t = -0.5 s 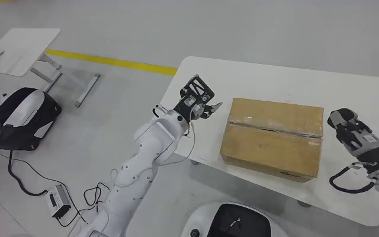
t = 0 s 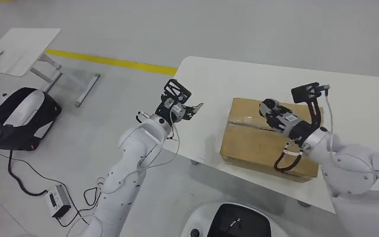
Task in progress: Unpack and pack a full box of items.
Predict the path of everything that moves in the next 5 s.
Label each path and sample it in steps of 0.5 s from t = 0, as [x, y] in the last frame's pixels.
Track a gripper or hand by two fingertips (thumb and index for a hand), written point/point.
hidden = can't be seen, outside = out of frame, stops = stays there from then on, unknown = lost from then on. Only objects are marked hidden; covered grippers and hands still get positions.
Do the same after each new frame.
robot's right gripper: [258, 105]/[258, 105] [239, 117]/[239, 117] [258, 120]/[258, 120] [286, 127]/[286, 127] [317, 128]/[317, 128] [279, 116]/[280, 116] [230, 120]/[230, 120] [246, 122]/[247, 122] [281, 131]/[281, 131] [284, 119]/[285, 119] [298, 129]/[298, 129]

